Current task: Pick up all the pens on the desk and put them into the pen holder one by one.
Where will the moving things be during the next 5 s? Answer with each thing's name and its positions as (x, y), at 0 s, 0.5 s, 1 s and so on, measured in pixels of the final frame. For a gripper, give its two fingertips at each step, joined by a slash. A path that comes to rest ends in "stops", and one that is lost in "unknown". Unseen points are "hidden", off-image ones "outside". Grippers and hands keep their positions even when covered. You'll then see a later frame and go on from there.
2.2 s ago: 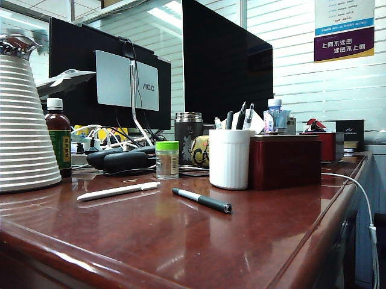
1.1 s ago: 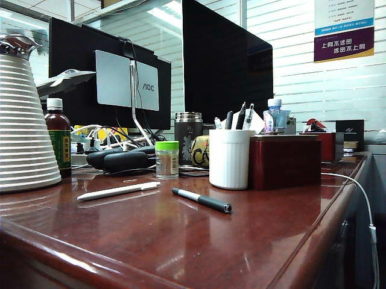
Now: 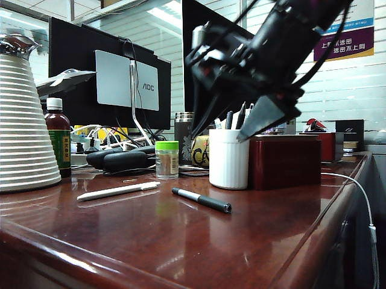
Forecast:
black and silver pen: (201, 200) (201, 200) (200, 198) (197, 181) (220, 55) (218, 76) (219, 109) (222, 146) stops
robot's left gripper: outside outside outside outside outside outside outside outside (117, 31)/(118, 31) (129, 136)/(152, 130) (128, 188)/(151, 187)
robot's right gripper: (194, 133)/(238, 139) (166, 158)/(211, 157) (179, 202)/(209, 200) (188, 197)/(190, 197) (220, 48)/(223, 48) (211, 79)/(213, 80) (216, 92)/(218, 93) (212, 69)/(220, 71) outside outside outside

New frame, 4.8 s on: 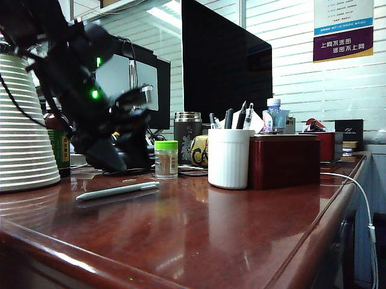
white pen: (119, 191) (119, 191) (123, 167) (174, 37) (204, 53) (230, 91) (230, 107) (230, 122) hidden hidden hidden
robot's left gripper: (128, 172)/(151, 170) (132, 190)/(151, 191) (148, 176)/(150, 176) (183, 22)/(184, 21) (211, 21)/(212, 20) (233, 71)/(234, 70) (233, 86)/(235, 85) (233, 95)/(237, 92) (232, 87)/(238, 81) (202, 85)/(209, 78) (205, 105)/(211, 99)

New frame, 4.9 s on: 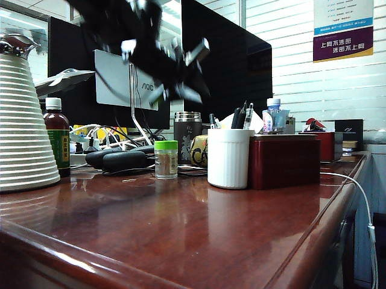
toothpick jar with green lid: (167, 160) (167, 160) (167, 160) (164, 160) (162, 159) (162, 160) (158, 158) (146, 157) (148, 158) (157, 162) (162, 164)
robot's left gripper: (202, 93)/(209, 86) (210, 131)/(217, 124) (211, 142)/(228, 125) (209, 146)/(227, 129) (201, 147)/(220, 131) (226, 125)/(240, 107) (216, 143)/(229, 125) (215, 145)/(228, 128) (215, 155)/(230, 140) (219, 169)/(235, 155) (220, 174)/(234, 162)

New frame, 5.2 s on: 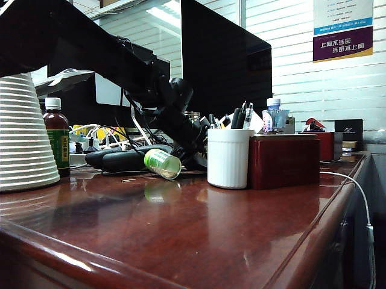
black and silver pen: (222, 146) (215, 147) stops
white pen: hidden hidden hidden (205, 133) (212, 67) hidden hidden hidden hidden hidden hidden
yellow tissue pack: (230, 150) (237, 149) (246, 148) stops
robot's left gripper: (222, 173)/(231, 166) (223, 172)/(227, 170) (224, 161)/(227, 159) (210, 137)/(212, 135) (225, 53)/(227, 51) outside outside outside outside outside outside

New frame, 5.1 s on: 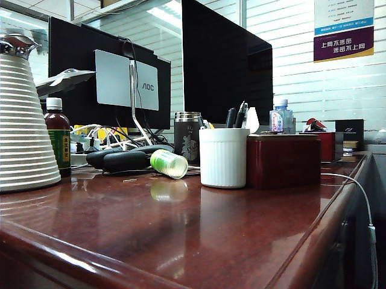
white pen: hidden hidden hidden hidden hidden hidden hidden hidden (238, 52) (227, 88) (221, 106)
robot's right gripper: outside outside outside outside outside outside outside outside (227, 43)/(229, 45) (219, 57)/(221, 59) (210, 72)/(212, 73)

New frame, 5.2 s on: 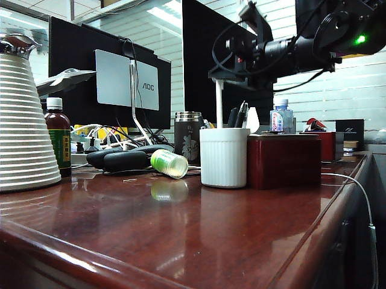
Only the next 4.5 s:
white pen: (220, 111) (214, 134) (213, 146) stops
robot's right gripper: (209, 75)/(213, 78) (210, 75)/(212, 76) outside outside outside outside outside outside outside outside

